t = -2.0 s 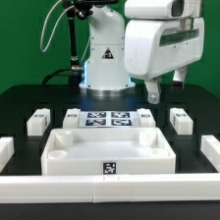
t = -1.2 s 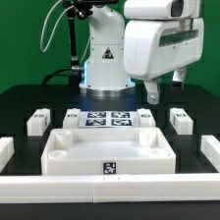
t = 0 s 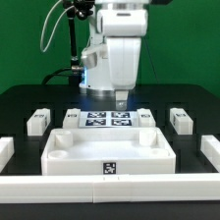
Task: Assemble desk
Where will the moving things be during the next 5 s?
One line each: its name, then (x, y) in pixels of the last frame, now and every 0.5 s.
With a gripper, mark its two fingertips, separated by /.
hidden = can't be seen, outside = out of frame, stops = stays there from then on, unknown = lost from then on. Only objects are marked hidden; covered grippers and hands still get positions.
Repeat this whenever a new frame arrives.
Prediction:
white desk top: (108, 153) (108, 153) (108, 153) (106, 153) (109, 155) (120, 159) (133, 163) (137, 163) (144, 163) (158, 163) (158, 163)
gripper: (119, 111)/(117, 102) (114, 139)/(114, 127) (114, 137)/(114, 129) (114, 134)/(114, 133) (114, 134)/(114, 133) (135, 142)/(135, 141) (135, 142)/(135, 141) (135, 142)/(135, 141) (151, 142)/(151, 141) (155, 142)/(155, 141) (156, 146)/(153, 137)

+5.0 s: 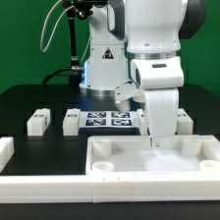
gripper: (156, 146)/(153, 137) (157, 149)/(152, 135) (157, 143)/(153, 129) (167, 117)/(175, 107) (163, 117)/(181, 108) (173, 111)/(206, 107) (174, 113)/(207, 110) (174, 115)/(207, 112) (175, 119)/(205, 117) (178, 123)/(208, 121) (176, 123)/(205, 121)

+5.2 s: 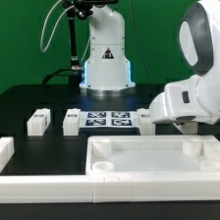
white desk leg: (183, 121) (181, 107) (178, 93) (182, 94) (191, 76) (198, 77) (204, 84) (210, 93) (215, 115) (214, 118) (213, 123)
gripper: (178, 123)/(202, 121) (184, 122)/(196, 121) (181, 100)/(194, 98) (180, 91)/(195, 89) (185, 60)/(202, 57) (190, 61)/(208, 59) (199, 54)/(218, 53) (195, 67)/(214, 65) (206, 88)/outside (209, 91)/outside (203, 94)/outside

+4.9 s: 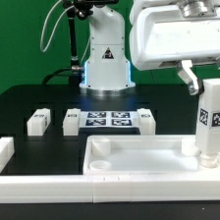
white desk leg: (213, 121) (215, 131) (214, 131) (213, 131) (213, 131) (213, 131) (213, 131) (214, 131) (213, 131) (215, 133) (214, 133)
gripper: (202, 92)/outside (204, 103)/outside (202, 103)/outside (193, 104)/outside (188, 104)/outside (191, 109)/outside (197, 113)/outside (205, 111)/outside (203, 111)/outside (212, 110)/outside (198, 112)/outside

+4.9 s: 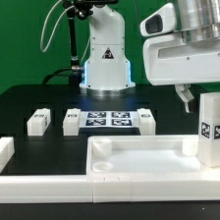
gripper: (200, 111)/outside (194, 114)/outside (200, 115)/outside (205, 113)/outside (215, 111)/outside (214, 111)/outside (197, 113)/outside (197, 117)/outside (205, 114)/outside (207, 112)/outside (214, 112)/outside

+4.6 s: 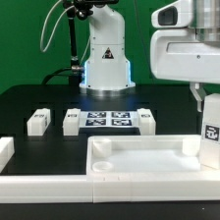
white desk top: (158, 163) (158, 163) (158, 163) (158, 163) (158, 163) (158, 163) (158, 162) (158, 161) (156, 157) (154, 156) (154, 158)
gripper: (209, 112)/outside (214, 112)/outside (200, 115)/outside (196, 118)/outside (205, 117)/outside (205, 115)/outside (210, 113)/outside (214, 112)/outside (218, 113)/outside (218, 112)/outside outside

